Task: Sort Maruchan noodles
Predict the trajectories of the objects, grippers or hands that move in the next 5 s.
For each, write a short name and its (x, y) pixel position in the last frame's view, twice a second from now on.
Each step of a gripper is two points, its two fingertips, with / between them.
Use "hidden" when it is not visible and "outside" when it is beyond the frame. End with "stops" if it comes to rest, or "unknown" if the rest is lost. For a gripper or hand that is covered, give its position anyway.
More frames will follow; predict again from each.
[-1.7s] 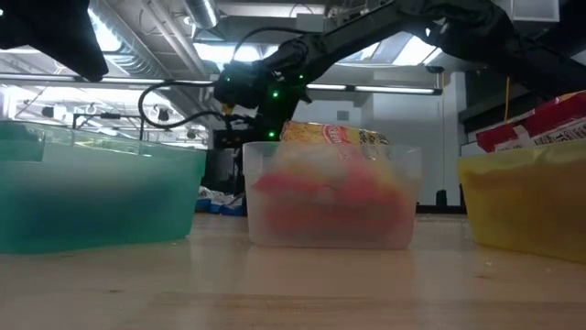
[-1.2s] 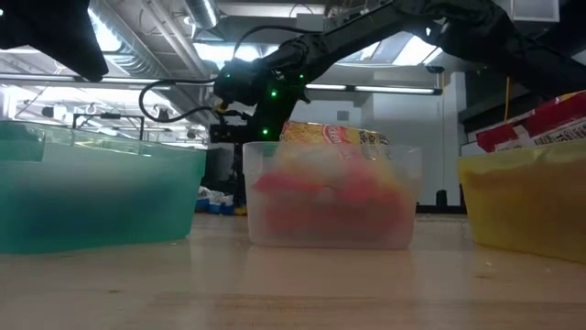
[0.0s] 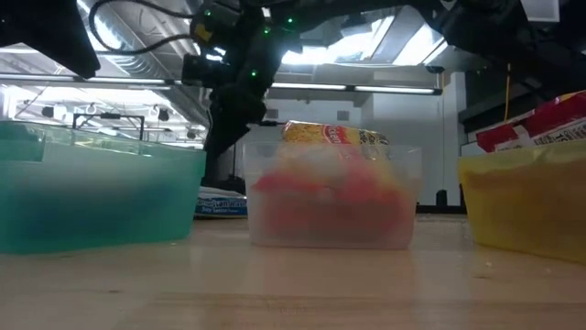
blue and yellow noodle packet: (225, 204) (225, 204) (225, 204) (226, 202) (214, 170) (198, 146) (205, 197) (207, 207) (207, 207) (207, 209) (208, 197)
clear plastic bin: (332, 195) (332, 195) (332, 195) (332, 195) (332, 195) (332, 195) (332, 195) (332, 195) (329, 196) (339, 176) (332, 180)
robot's left gripper: (90, 77)/(93, 72) (91, 83)/(95, 78) (93, 82)/(96, 77) (93, 82)/(96, 77) (93, 82)/(96, 77) (96, 28)/(97, 23) (110, 22)/(110, 20) stops
robot's right gripper: (203, 163)/(203, 162) (185, 200)/(176, 176) (186, 223)/(186, 200) (197, 212)/(197, 211) (192, 158)/(192, 158) (181, 73)/(181, 73) (157, 19)/(157, 19) (205, 102)/(207, 107) (235, 200)/(234, 189) (226, 218)/(223, 208) (228, 219)/(227, 215)

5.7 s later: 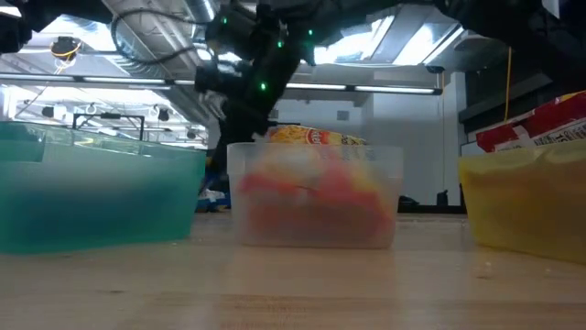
blue and yellow noodle packet: (211, 175) (197, 148) (182, 122) (155, 108) (160, 141) (163, 149) (141, 150) (110, 151) (110, 151) (118, 150) (137, 138)
teal plastic bin: (95, 188) (95, 188) (95, 188) (95, 188) (91, 189) (90, 189) (80, 189) (66, 189) (66, 189) (71, 189) (88, 189)
robot's right gripper: (213, 172)/(213, 172) (203, 123)/(203, 123) (189, 83)/(189, 83) (170, 26)/(170, 26) outside (184, 90)/(202, 102) (166, 95)/(194, 120) (159, 78)/(191, 116) (142, 103)/(179, 144) (149, 116)/(165, 135) (145, 98)/(154, 111)

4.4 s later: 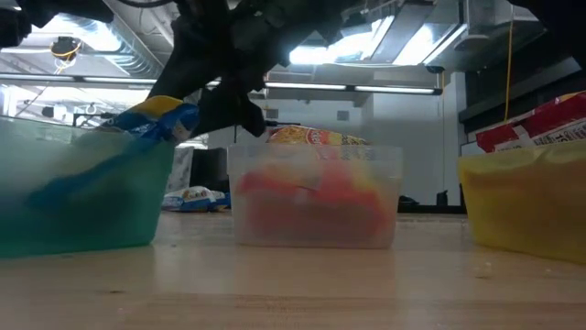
blue and yellow noodle packet: (114, 152) (133, 140) (128, 115) (117, 86) (105, 58) (104, 71) (103, 83) (101, 91) (92, 83) (76, 91) (72, 98)
teal plastic bin: (68, 189) (85, 189) (89, 189) (91, 189) (92, 189) (92, 189) (92, 189) (92, 189) (90, 189) (79, 190) (77, 190)
robot's right gripper: (147, 116)/(170, 141) (149, 110)/(159, 123) (137, 22)/(139, 39) outside/(130, 3) (120, 29)/(120, 43) (120, 62)/(120, 75) (120, 67)/(118, 80) (116, 55)/(114, 69) (102, 48)/(101, 62) (83, 51)/(81, 66) (79, 58)/(79, 72)

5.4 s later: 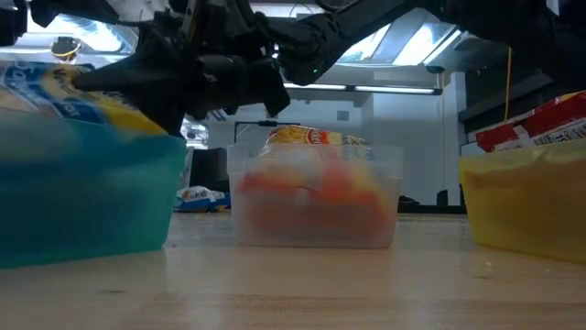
blue and yellow noodle packet: (68, 125) (64, 149) (64, 152) (64, 153) (65, 152) (70, 144) (68, 158) stops
robot's left gripper: (118, 22)/(119, 20) (118, 22)/(119, 21) (118, 22)/(118, 21) (118, 22)/(119, 21) (119, 21)/(119, 20) (119, 21)/(119, 20) (118, 22)/(119, 20) (118, 22)/(119, 21) (121, 22)/(122, 21) (126, 39)/(127, 38) (185, 58)/(185, 58)
robot's right gripper: (73, 80)/(73, 95) (82, 107)/(84, 129) (99, 105)/(103, 141) (62, 47)/(63, 81) (41, 61)/(48, 84) (55, 137)/(62, 151) (72, 93)/(78, 109) (188, 147)/(198, 147) (226, 172)/(238, 168) (229, 156)/(242, 154) (264, 66)/(275, 71)

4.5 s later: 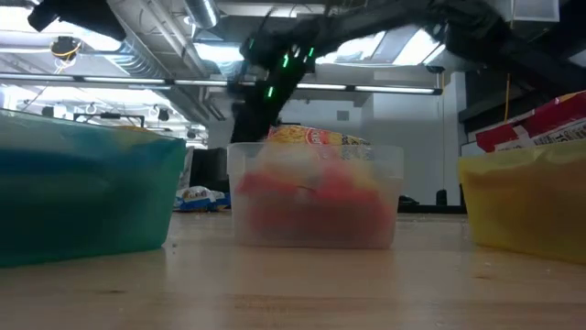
blue and yellow noodle packet: (198, 199) (198, 199) (198, 199) (198, 199) (215, 201) (236, 203) (244, 203) (247, 202) (247, 202) (247, 201) (243, 191)
robot's left gripper: (126, 39)/(127, 38) (185, 58)/(185, 58) (181, 136)/(181, 136) (176, 195)/(176, 195) (202, 213)/(202, 213) (224, 215)/(224, 215) (237, 214)/(237, 214) (239, 214)/(239, 214) (241, 214)/(241, 214) (243, 213)/(243, 213) (230, 204)/(230, 204)
robot's right gripper: (229, 156)/(242, 154) (264, 66)/(275, 71) (290, 48)/(300, 55) (297, 54)/(306, 61) (305, 56)/(309, 69) (305, 148)/(307, 157) (292, 174)/(297, 176) (288, 195)/(295, 198) (286, 210)/(293, 210) (287, 214)/(290, 214) (289, 214)/(289, 214)

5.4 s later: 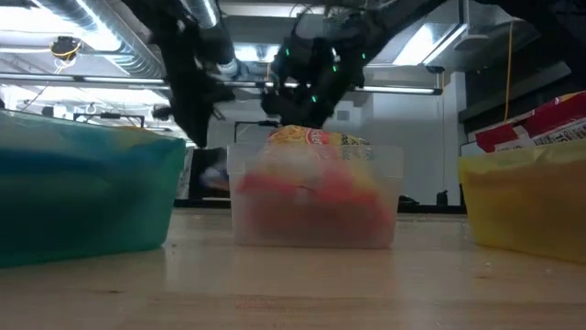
blue and yellow noodle packet: (240, 174) (163, 87) (78, 39) (74, 64) (70, 80) (73, 86) (75, 91) stops
robot's left gripper: (205, 152)/(205, 152) (171, 82)/(171, 82) (154, 52)/(154, 52) (153, 51)/(153, 51) (153, 51)/(153, 51) (153, 51)/(153, 51) (155, 49)/(155, 49) outside (182, 49)/(182, 49) (166, 60)/(166, 60) (157, 49)/(157, 49)
robot's right gripper: (270, 177)/(270, 177) (210, 102)/(210, 102) (154, 57)/(154, 57) (128, 93)/(128, 93) (119, 85)/(127, 98) (121, 28)/(132, 56) outside outside (408, 3)/(400, 19) (425, 40)/(416, 57) outside

